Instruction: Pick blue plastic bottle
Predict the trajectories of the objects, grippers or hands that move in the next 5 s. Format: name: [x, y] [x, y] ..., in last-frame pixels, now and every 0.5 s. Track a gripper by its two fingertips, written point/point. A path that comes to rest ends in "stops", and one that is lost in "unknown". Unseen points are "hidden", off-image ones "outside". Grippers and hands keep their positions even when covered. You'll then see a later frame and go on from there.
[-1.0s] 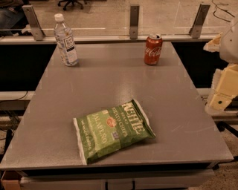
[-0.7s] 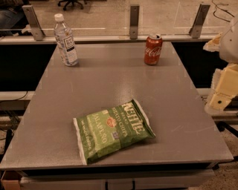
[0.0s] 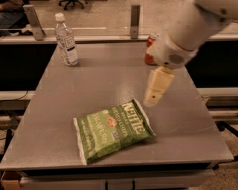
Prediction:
clear plastic bottle with blue label: [66, 42] [66, 42] [66, 42] [66, 42] [66, 42] [66, 42] [66, 42] [66, 42] [66, 42] [66, 38] [65, 30]
robot gripper: [148, 104]/[148, 52] [127, 97]/[130, 49] [105, 90]/[112, 45] [87, 83]/[98, 44] [77, 79]/[89, 45] [69, 73]/[81, 43] [62, 69]/[75, 41] [59, 63]/[70, 40] [60, 56]/[66, 43] [61, 51]/[65, 40] [61, 46]/[65, 33]

